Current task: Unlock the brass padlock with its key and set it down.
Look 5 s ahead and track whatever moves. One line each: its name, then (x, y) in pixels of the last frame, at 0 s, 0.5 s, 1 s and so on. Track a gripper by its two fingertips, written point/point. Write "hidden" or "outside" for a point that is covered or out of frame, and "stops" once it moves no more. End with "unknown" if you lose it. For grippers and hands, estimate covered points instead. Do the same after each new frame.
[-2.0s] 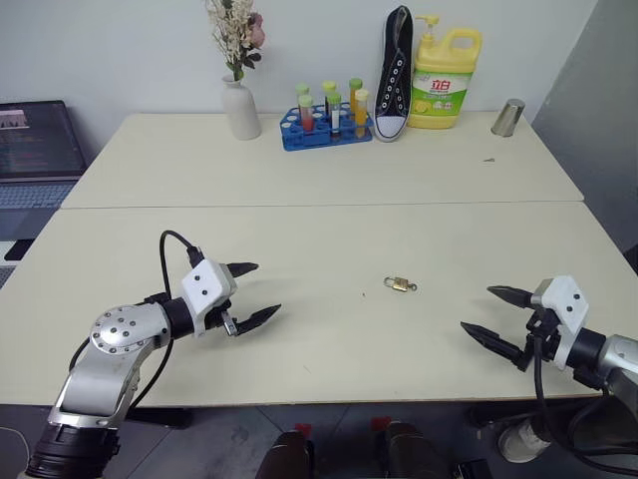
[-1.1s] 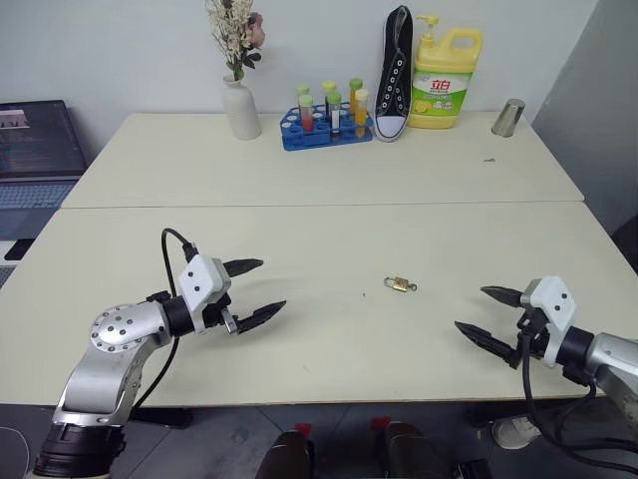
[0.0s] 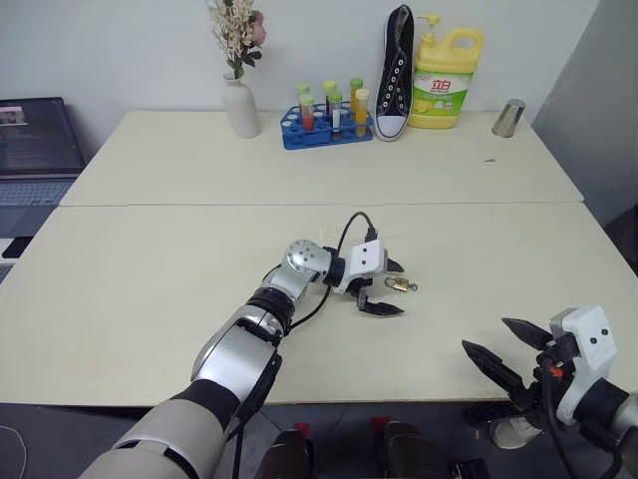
brass padlock: (397, 283) (397, 283) (403, 284) (343, 285) (326, 289) (332, 288) (335, 292) (338, 293) (337, 289) (337, 289) (342, 292)
small metal key: (412, 286) (412, 286) (416, 285) (360, 284) (345, 288) (351, 287) (353, 292) (356, 293) (355, 288) (355, 290) hidden
left gripper: (405, 270)/(405, 311) (402, 270)/(408, 304) (405, 278)/(409, 292) (350, 276)/(349, 294) (334, 279)/(333, 296) (340, 276)/(338, 295) (342, 281)/(340, 299) (346, 283)/(343, 299) (344, 278)/(341, 294) (344, 279)/(341, 294) (351, 283)/(347, 298)
right gripper: (501, 319)/(462, 340) (504, 321)/(463, 341) (500, 317)/(460, 338) (454, 285)/(423, 320) (365, 270)/(351, 306) (351, 282)/(340, 309) (349, 289)/(348, 294) (353, 291)/(352, 294) (351, 286)/(351, 290) (375, 288)/(371, 299) (350, 281)/(346, 298)

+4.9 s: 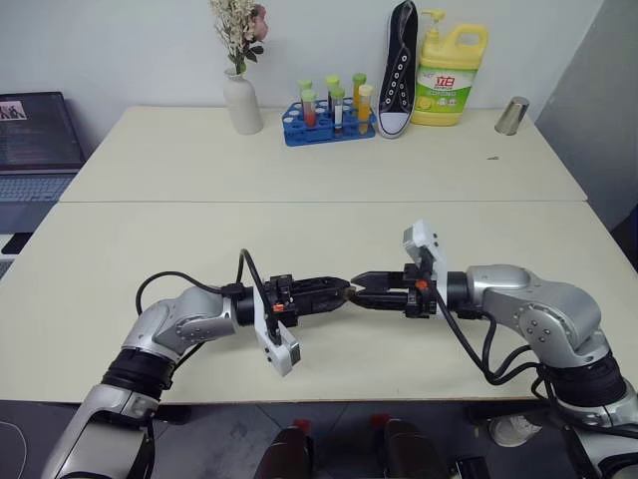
brass padlock: (342, 292) (344, 290) (344, 292) (346, 286) (352, 283) (352, 285) (352, 284) (353, 283) (353, 284) (348, 288) (347, 293)
left gripper: (351, 283)/(347, 298) (352, 280)/(347, 297) (352, 282)/(347, 298) (333, 276)/(335, 308) (327, 255)/(331, 266) (347, 272)/(348, 277) (349, 275)/(350, 280) (350, 277)/(352, 283) (338, 277)/(341, 285) (313, 281)/(316, 326) (307, 285)/(310, 337)
right gripper: (351, 280)/(347, 297) (347, 283)/(343, 301) (343, 288)/(340, 296) (346, 283)/(342, 292) (355, 280)/(351, 290) (353, 282)/(349, 291) (354, 282)/(351, 292) (355, 282)/(352, 292) (356, 285)/(352, 296) (350, 288)/(346, 299) (361, 288)/(354, 305)

